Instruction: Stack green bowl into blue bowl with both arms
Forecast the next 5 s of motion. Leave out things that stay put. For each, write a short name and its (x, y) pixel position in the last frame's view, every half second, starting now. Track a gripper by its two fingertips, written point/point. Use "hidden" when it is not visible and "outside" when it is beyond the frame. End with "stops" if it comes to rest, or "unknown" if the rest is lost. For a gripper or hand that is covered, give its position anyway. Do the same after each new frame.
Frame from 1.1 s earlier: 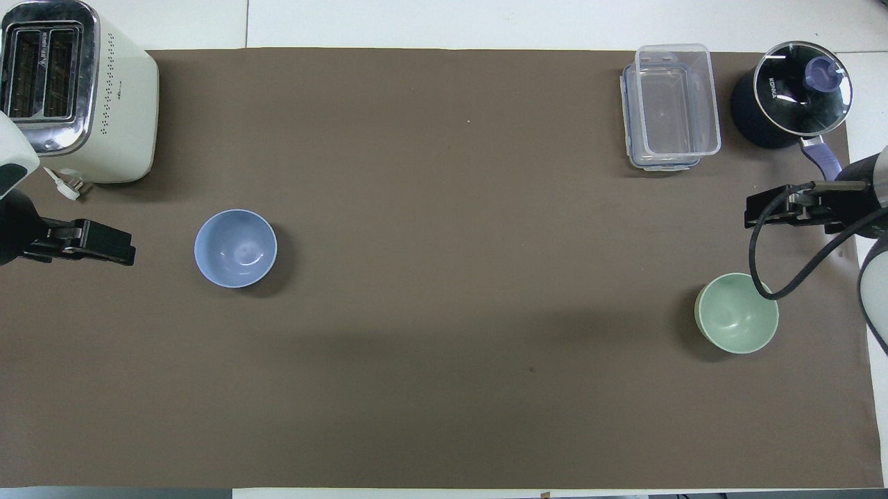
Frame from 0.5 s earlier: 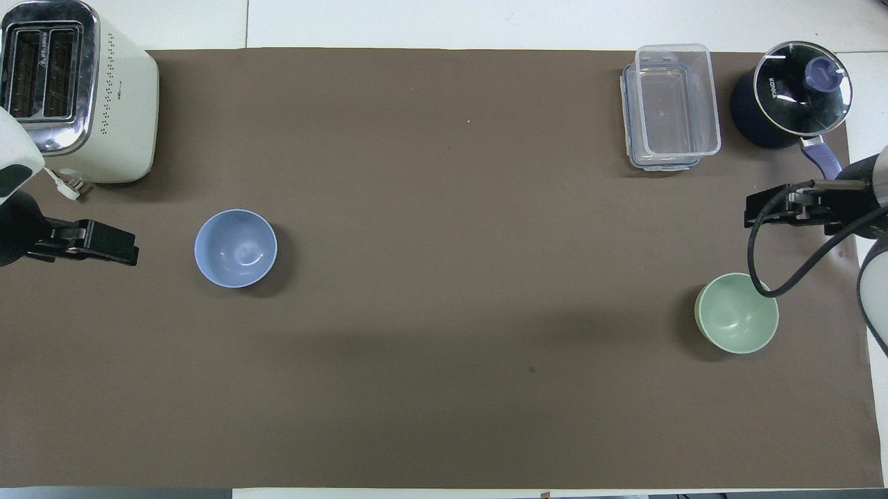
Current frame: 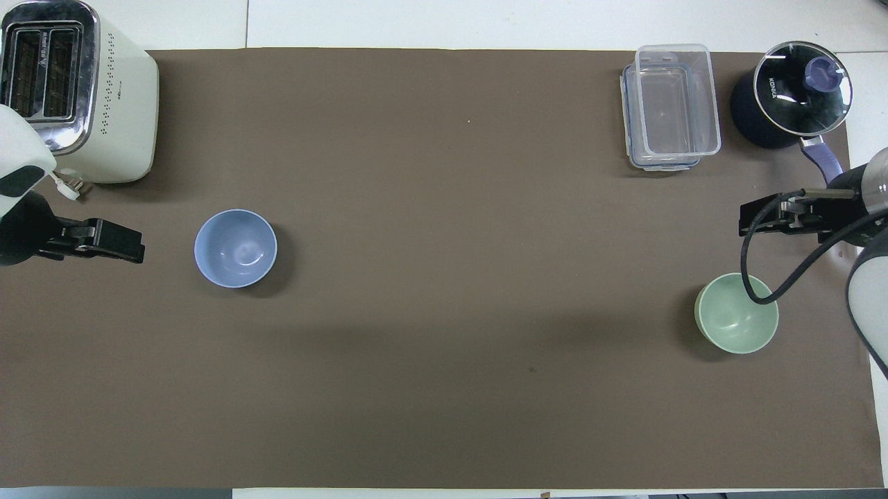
blue bowl: (236, 248) (236, 248) (236, 248) (237, 248) (239, 246) (235, 239) (356, 238) (445, 284) (451, 290) stops
green bowl: (737, 313) (737, 313) (737, 313) (737, 313) (737, 313) (737, 313) (739, 313) (757, 303) (727, 296) (645, 299) (543, 302)
robot's left gripper: (136, 251)/(61, 250) (196, 259)/(137, 258) (221, 258)/(172, 258) (227, 250)/(186, 250) (210, 250)/(202, 250) (196, 239)/(194, 239) (305, 239)/(303, 240) (411, 290)/(409, 291) (415, 295)/(413, 295) (408, 267)/(373, 276) (255, 216)/(199, 226)
robot's right gripper: (819, 234)/(745, 228) (815, 264)/(746, 255) (808, 308)/(746, 300) (831, 304)/(775, 308) (806, 296)/(756, 306) (793, 312)/(748, 316) (776, 317)/(763, 318) (793, 306)/(790, 306) (783, 286)/(779, 286) (687, 297)/(684, 297) (581, 300)/(577, 300)

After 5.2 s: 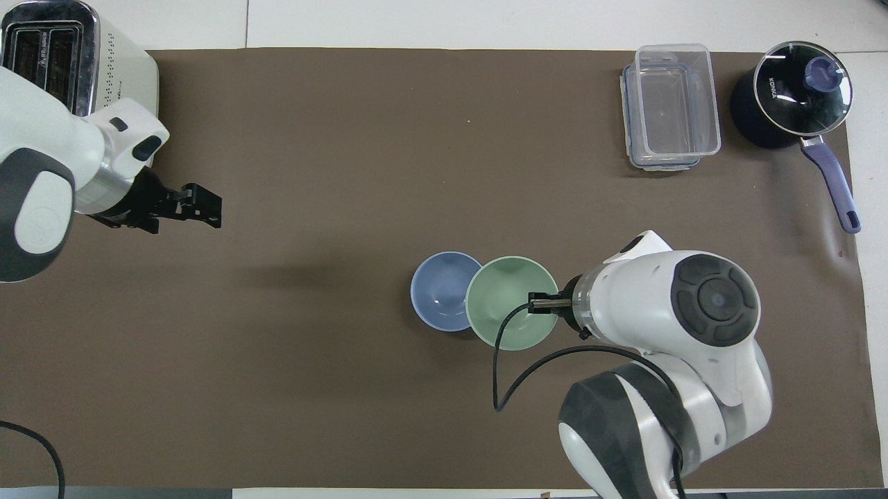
green bowl: (512, 302) (459, 296) (455, 288) (452, 281) (454, 284) (451, 289) stops
robot's left gripper: (204, 219)/(145, 224) (139, 234)/(67, 233) (127, 258)/(52, 252) (126, 243)/(50, 237) stops
robot's right gripper: (551, 305)/(547, 305) (501, 300)/(498, 300) (496, 293)/(493, 293) (492, 287)/(489, 286) (493, 289)/(490, 289) (488, 295)/(486, 295) (494, 296)/(480, 295) (560, 280)/(506, 270) (678, 261)/(619, 253) (753, 249)/(693, 236) (805, 234)/(736, 222)

